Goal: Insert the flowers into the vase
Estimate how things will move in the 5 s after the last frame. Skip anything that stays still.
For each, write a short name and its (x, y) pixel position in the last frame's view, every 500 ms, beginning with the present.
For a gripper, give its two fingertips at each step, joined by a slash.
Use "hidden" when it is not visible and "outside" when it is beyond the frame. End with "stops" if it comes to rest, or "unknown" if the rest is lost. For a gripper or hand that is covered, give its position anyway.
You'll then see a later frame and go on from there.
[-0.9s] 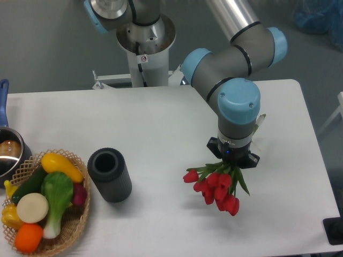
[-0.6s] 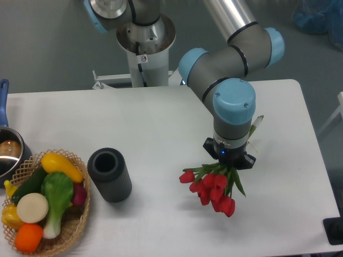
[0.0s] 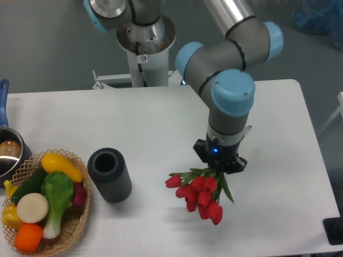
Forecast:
red tulip bouquet: (206, 184) (175, 201) (132, 186) (91, 140) (85, 132) (86, 135) (90, 148) (93, 157) (92, 160) stops
gripper: (216, 173)/(216, 173) (183, 188)/(183, 188) (150, 179)/(150, 179) (106, 144)/(106, 144) (95, 136)/(94, 135) (97, 140)/(96, 139) (101, 152)/(99, 149) (104, 161)/(101, 157) (108, 166)/(96, 148) (120, 168)/(99, 139) (166, 159)/(140, 138)

